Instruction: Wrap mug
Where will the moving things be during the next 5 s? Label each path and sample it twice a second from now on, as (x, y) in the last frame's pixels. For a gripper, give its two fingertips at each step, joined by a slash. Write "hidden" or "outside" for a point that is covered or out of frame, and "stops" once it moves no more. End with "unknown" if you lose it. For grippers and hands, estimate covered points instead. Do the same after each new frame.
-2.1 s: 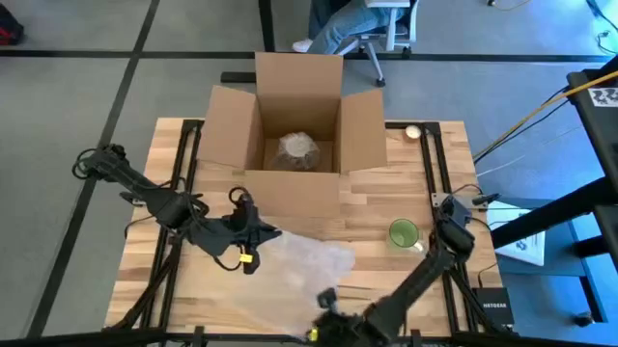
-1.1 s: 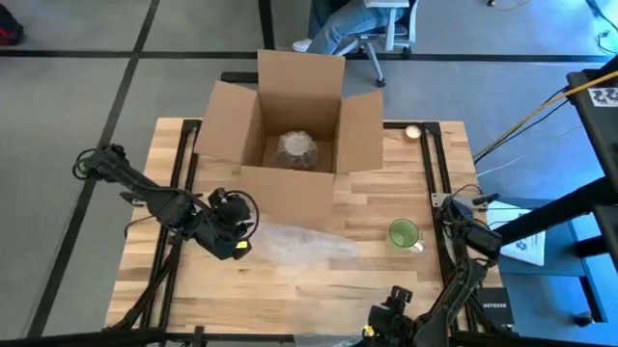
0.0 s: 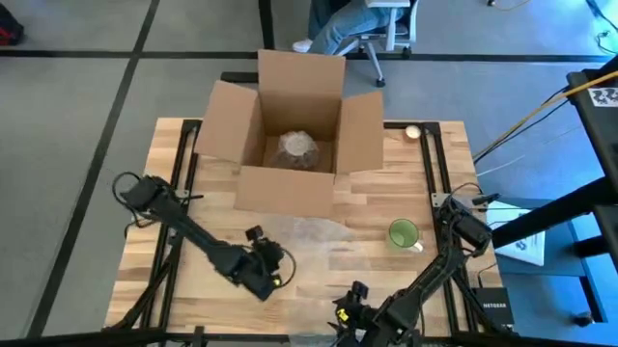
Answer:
clear bubble wrap sheet: (308, 280) (302, 280) (293, 278) (295, 278) stops
left gripper: (271, 249)/(278, 262) (263, 269)/(265, 272) (269, 289)/(273, 300) (275, 275)/(277, 280) (261, 253)/(263, 258) (247, 231)/(250, 235) (241, 214)/(245, 218) (242, 240)/(246, 247) (242, 265)/(245, 274) (245, 271)/(248, 281) (250, 272)/(252, 285)
right gripper: (332, 302)/(327, 323) (350, 304)/(345, 321) (345, 285)/(343, 300) (343, 293)/(341, 303) (343, 293)/(341, 303) (343, 293)/(341, 303) (343, 293)/(341, 303) (343, 293)/(341, 303) (345, 291)/(343, 303) (364, 267)/(365, 279) (387, 237)/(392, 249)

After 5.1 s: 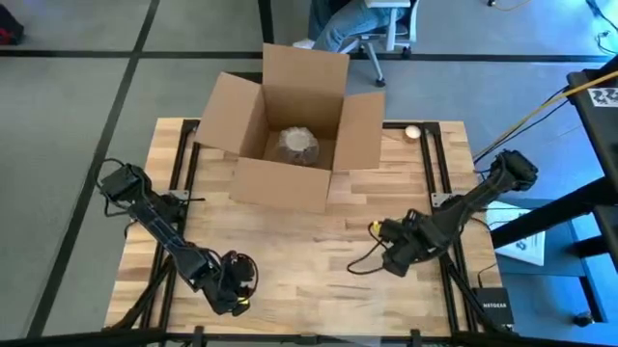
green and white mug: hidden hidden (361, 241) (337, 250) (313, 258) (289, 267) (289, 268) (289, 268) (291, 269) stops
left gripper: (251, 273)/(253, 285) (255, 273)/(259, 285) (256, 270)/(262, 282) (256, 270)/(261, 283) (256, 271)/(261, 284) (256, 271)/(261, 284) (256, 270)/(261, 283) (257, 268)/(262, 280) (260, 259)/(264, 273) (258, 260)/(262, 276) (254, 267)/(258, 280)
right gripper: (392, 231)/(398, 243) (391, 236)/(394, 242) (364, 240)/(367, 246) (342, 248)/(344, 254) (319, 257)/(321, 263) (296, 265)/(297, 271) (317, 284)/(318, 294) (338, 297)/(338, 309) (356, 285)/(356, 293) (376, 282)/(375, 290) (385, 284)/(384, 292)

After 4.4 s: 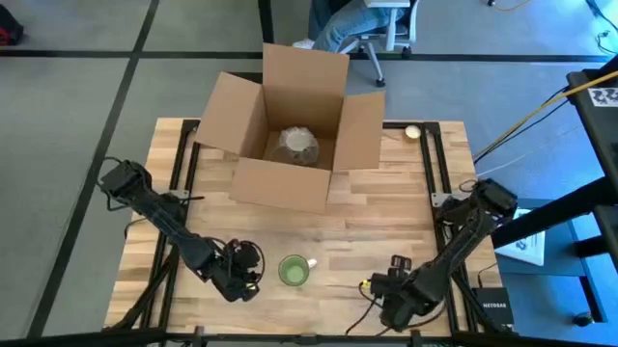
clear bubble wrap sheet: (306, 277) (306, 277) (306, 277) (301, 276) (286, 275) (278, 275) stops
left gripper: (259, 259)/(263, 275) (255, 265)/(259, 279) (255, 266)/(260, 279) (259, 264)/(264, 275) (264, 265)/(269, 276) (274, 266)/(277, 278) (283, 256)/(285, 268) (285, 259)/(287, 270) (285, 259)/(287, 271) (282, 262)/(284, 275) (280, 264)/(282, 277)
right gripper: (374, 281)/(373, 290) (383, 283)/(382, 291) (380, 286)/(379, 290) (351, 279)/(351, 281) (307, 269)/(307, 271) (282, 273)/(282, 275) (285, 274)/(285, 276) (298, 267)/(298, 268) (296, 263)/(297, 266) (282, 265)/(283, 269) (281, 267)/(282, 271)

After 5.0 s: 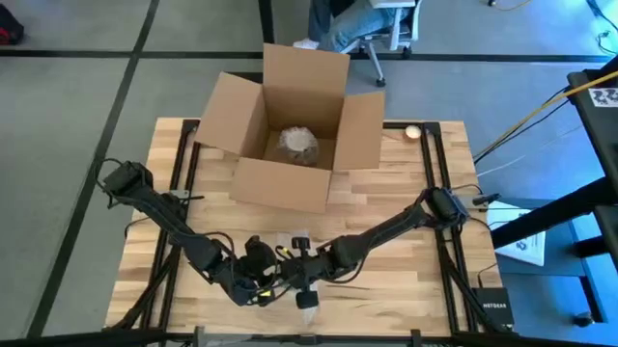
left gripper: (280, 264)/(282, 277) (281, 264)/(283, 277) (281, 265)/(283, 277) (282, 265)/(284, 277) (294, 266)/(297, 280) (297, 262)/(303, 276) (297, 263)/(302, 278) (292, 264)/(295, 278) (284, 247)/(289, 259) (279, 236)/(285, 247) (290, 248)/(293, 260)
right gripper: (281, 267)/(282, 271) (289, 267)/(290, 273) (296, 268)/(297, 275) (304, 268)/(305, 278) (310, 279)/(311, 287) (314, 275)/(315, 283) (305, 269)/(307, 277) (298, 266)/(298, 273) stops

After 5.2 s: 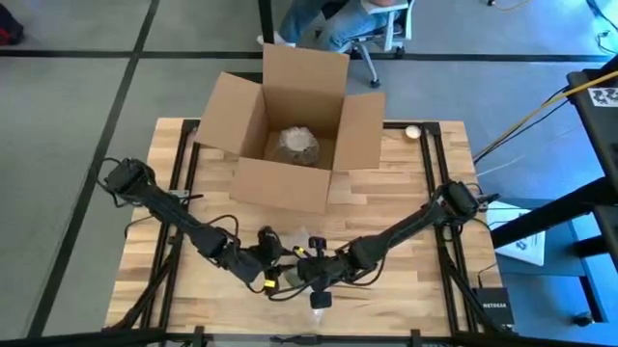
left gripper: (295, 254)/(295, 266) (267, 246)/(271, 256) (291, 251)/(293, 265) (298, 263)/(298, 280) (300, 267)/(299, 284) (300, 267)/(299, 284) (297, 267)/(296, 284) (288, 269)/(288, 284) (279, 270)/(280, 284) (276, 267)/(278, 281) (275, 263)/(278, 277)
right gripper: (298, 267)/(299, 273) (298, 267)/(299, 273) (298, 267)/(299, 273) (298, 267)/(299, 273) (298, 265)/(299, 272) (295, 267)/(296, 274) (288, 271)/(289, 278) (288, 268)/(289, 274) stops

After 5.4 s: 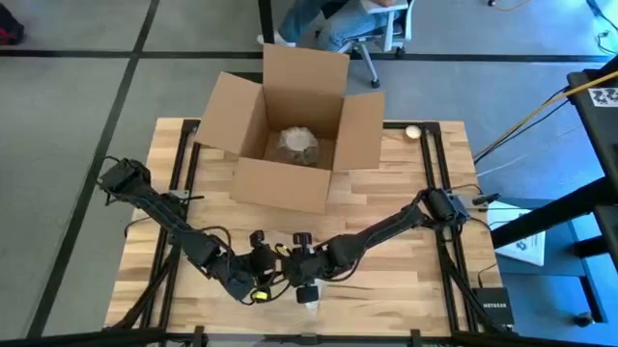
left gripper: (285, 257)/(287, 273) (283, 260)/(285, 277) (282, 259)/(284, 275) (283, 258)/(284, 272) (284, 259)/(286, 273) (285, 260)/(287, 275) (285, 260)/(287, 275) (284, 260)/(286, 275) (273, 259)/(276, 273) (232, 255)/(235, 269) (218, 266)/(223, 277)
right gripper: (285, 264)/(286, 271) (282, 263)/(283, 270) (280, 262)/(281, 268) (283, 259)/(284, 266) (285, 263)/(286, 270) (280, 262)/(281, 269) (279, 262)/(280, 269) (277, 261)/(278, 267) (283, 260)/(284, 267) (321, 265)/(322, 273) (335, 267)/(336, 275)

